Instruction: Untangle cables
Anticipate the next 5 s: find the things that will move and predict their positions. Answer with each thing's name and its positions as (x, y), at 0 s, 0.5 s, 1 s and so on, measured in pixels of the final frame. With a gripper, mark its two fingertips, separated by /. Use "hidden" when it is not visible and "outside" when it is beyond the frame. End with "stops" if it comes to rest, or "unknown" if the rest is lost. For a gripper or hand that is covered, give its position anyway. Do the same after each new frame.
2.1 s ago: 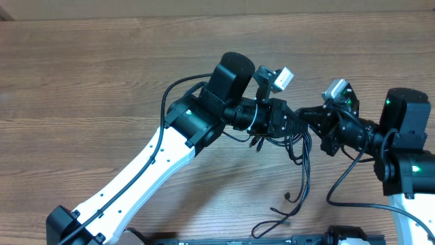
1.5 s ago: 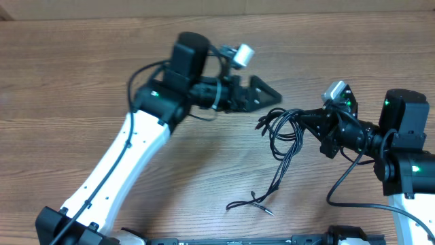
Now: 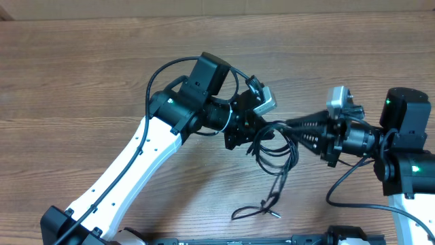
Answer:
tangled black cables: (276, 155) (273, 150) (293, 148) (304, 153) (305, 154) (289, 154) (285, 142) (283, 129) (275, 120) (251, 112) (235, 107)
robot's left gripper: (273, 134)/(273, 135) (265, 132)/(266, 132) (285, 140)/(285, 140) (292, 144)/(293, 144) (288, 161)/(288, 161) (274, 162)/(274, 162) (254, 151)/(254, 151) (237, 137)/(237, 137) (225, 128)/(226, 128) (204, 121)/(204, 121) (205, 113)/(205, 113)
robot's right gripper: (285, 130)/(287, 122) (284, 132)/(305, 103) (286, 123)/(310, 93) (286, 120)/(309, 88) (294, 103)/(325, 79) (302, 96)/(337, 78) (312, 92)/(351, 80) (326, 89)/(367, 86) (336, 92)/(377, 98) (358, 92)/(400, 105) (346, 97)/(385, 109)

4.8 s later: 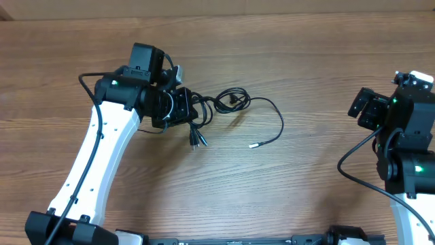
tangled black cables: (223, 110) (254, 104) (272, 100) (281, 97) (278, 96) (275, 94) (263, 88) (258, 86) (206, 65) (237, 77) (270, 89)
robot's left gripper: (197, 115)/(197, 115) (227, 103)/(227, 103) (264, 88)/(264, 88) (270, 98)/(270, 98) (272, 101)/(272, 101) (241, 74)/(241, 75) (226, 65)/(226, 66) (216, 60)/(216, 60) (196, 47)/(196, 47) (221, 58)/(221, 58) (265, 76)/(265, 76)
robot's right gripper: (363, 93)/(405, 108) (304, 111)/(332, 116) (306, 114)/(327, 134) (309, 112)/(332, 133) (310, 110)/(335, 129) (315, 115)/(342, 135) (315, 116)/(342, 136) (316, 118)/(344, 139) (329, 123)/(359, 145) (308, 118)/(336, 131) (299, 125)/(327, 128)

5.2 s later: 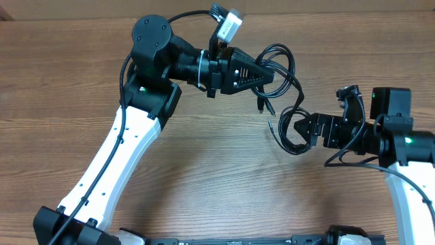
tangled black cables: (283, 94) (284, 94) (271, 89) (265, 85) (257, 81) (255, 80) (259, 75) (258, 73) (245, 66) (226, 53) (209, 49)
robot's left gripper: (271, 77)/(271, 77) (271, 78)/(271, 78) (245, 70)/(245, 70) (238, 66)/(238, 67) (236, 61)/(236, 61) (236, 61)/(236, 61) (240, 50)/(240, 50) (233, 45)/(233, 45) (212, 33)/(212, 33) (177, 4)/(177, 4) (172, 1)/(172, 1)
robot's right gripper: (297, 126)/(325, 130) (306, 125)/(336, 134) (304, 124)/(334, 134) (302, 125)/(330, 135) (289, 115)/(312, 122) (287, 116)/(308, 122) (288, 119)/(310, 126) (295, 128)/(322, 136) (295, 128)/(322, 136) (299, 132)/(328, 141) (297, 127)/(324, 135)

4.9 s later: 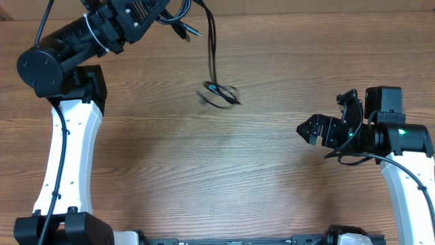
tangled black cables: (205, 44) (225, 66) (244, 67) (263, 67) (270, 72) (256, 72) (229, 72) (207, 70) (202, 75) (197, 76) (196, 76)
robot's left gripper: outside (208, 29)/(208, 29) (250, 51)/(250, 52) (249, 41)/(249, 41) (251, 41)/(251, 42) (221, 20)/(221, 21) (174, 11)/(174, 11) outside outside outside outside
robot's right gripper: (299, 130)/(328, 139) (289, 120)/(311, 127) (286, 121)/(307, 127) (271, 140)/(292, 139) (265, 144)/(287, 140) (272, 148)/(299, 150) (270, 148)/(297, 154) (274, 142)/(303, 149) (283, 142)/(314, 150) stops

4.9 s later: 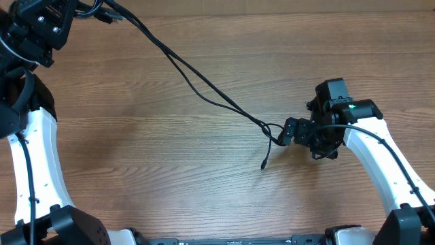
tangled black cables: (194, 76) (201, 73) (204, 77) (209, 95) (215, 113) (224, 131) (239, 148) (250, 153) (253, 152) (260, 144) (270, 126)
robot's left gripper: outside outside outside (161, 22)/(161, 22) (197, 37)/(197, 37) (214, 91)/(214, 91) (224, 110)/(224, 110) (250, 123)/(250, 124) (256, 119)/(256, 119) (223, 102)/(250, 118) (246, 104)/(276, 97)
robot's right gripper: (282, 140)/(313, 151) (303, 133)/(328, 154) (296, 127)/(319, 143) (283, 133)/(301, 141) (274, 136)/(294, 140) (273, 136)/(292, 136) (269, 129)/(275, 114) (270, 118)/(270, 99) (266, 110)/(266, 109) (276, 103)/(276, 103) (307, 71)/(307, 71)

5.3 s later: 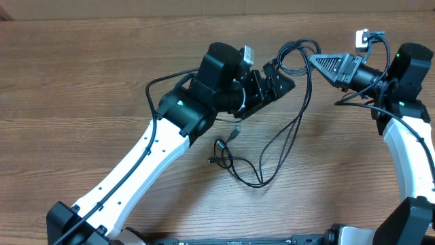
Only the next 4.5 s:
tangled black cables: (276, 114) (274, 111) (267, 113) (266, 113) (263, 115) (255, 126) (248, 135) (247, 140) stops
robot's left gripper: (270, 100)/(294, 84) (279, 92)/(289, 68) (281, 79)/(285, 64) (278, 69)/(282, 55) (280, 58)/(280, 58) (268, 78)/(268, 78) (265, 85)/(265, 85) (265, 91)/(265, 91) (253, 98)/(254, 98) (240, 106)/(240, 106)
robot's right gripper: (311, 59)/(311, 59) (313, 53)/(313, 53) (297, 56)/(297, 56) (296, 58)/(296, 58) (296, 60)/(296, 60) (291, 69)/(294, 76) (289, 90)/(298, 90) (279, 95)/(284, 93) (276, 97)/(276, 97) (275, 99)/(275, 99)

